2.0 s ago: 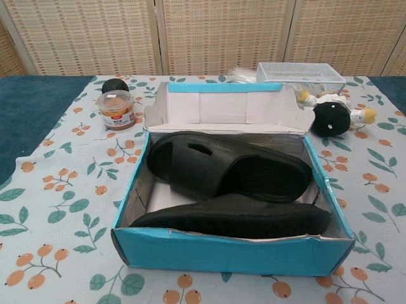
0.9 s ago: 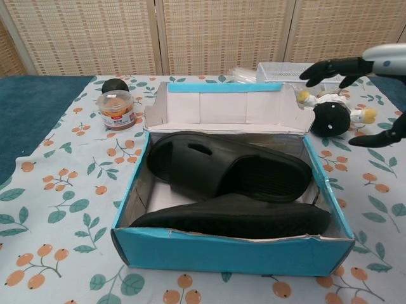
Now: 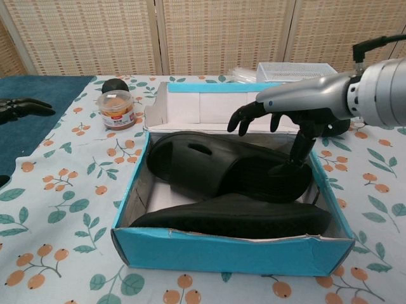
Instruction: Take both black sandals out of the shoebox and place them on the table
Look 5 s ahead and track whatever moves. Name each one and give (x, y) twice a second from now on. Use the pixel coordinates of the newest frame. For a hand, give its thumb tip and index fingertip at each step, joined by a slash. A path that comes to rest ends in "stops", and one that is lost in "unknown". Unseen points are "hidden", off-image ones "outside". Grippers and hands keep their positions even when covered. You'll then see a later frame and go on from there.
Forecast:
black slide sandal: (228, 167) (228, 169) (229, 170) (233, 174) (236, 172) (239, 133) (274, 86) (359, 105) (391, 176) (376, 161) (376, 167)
left robot hand: (10, 178)/(55, 113) (4, 176)/(49, 112) (1, 177)/(46, 113) (0, 179)/(43, 114) (0, 179)/(36, 114) (0, 180)/(37, 114) (0, 176)/(33, 110) (0, 159)/(12, 92) (0, 161)/(10, 95) (0, 170)/(23, 105) (0, 175)/(25, 110)
right robot hand: (269, 173)/(229, 131) (265, 181)/(226, 139) (264, 184)/(226, 139) (246, 184)/(227, 151) (252, 173)/(226, 142) (256, 122)/(233, 100) (299, 69)/(277, 49) (400, 71)/(373, 52) outside outside outside

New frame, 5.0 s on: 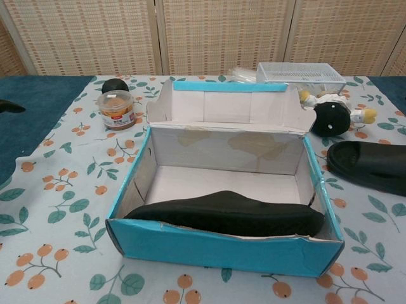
black slide sandal: (227, 217) (227, 217) (227, 217) (227, 216) (226, 216) (226, 214) (204, 186) (199, 164) (273, 70) (344, 90) (370, 181)
turquoise cardboard shoebox: (227, 181) (227, 181) (227, 181) (227, 181) (227, 181) (231, 182) (216, 182) (209, 194) stops
left robot hand: (0, 175)/(25, 110) (0, 173)/(12, 107) outside outside outside outside outside outside outside (0, 179)/(13, 113) (0, 181)/(15, 117)
right robot hand: outside (398, 128)/(331, 73) (318, 174)/(249, 121) (268, 208)/(199, 159) (256, 223)/(191, 177) (252, 227)/(207, 194) (228, 198)/(190, 164) (231, 173)/(190, 137) (306, 85)/(272, 41) outside outside

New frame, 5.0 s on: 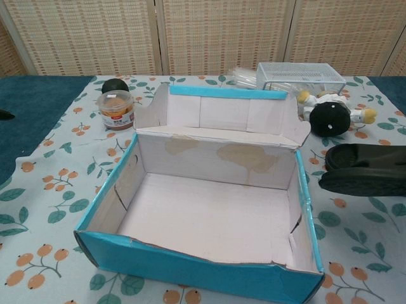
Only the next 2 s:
black slide sandal: (370, 181) (374, 208) (381, 225) (382, 249) (378, 272)
left robot hand: (0, 181)/(15, 117) (0, 184)/(12, 120) (0, 184)/(12, 120) (0, 182)/(6, 117) outside

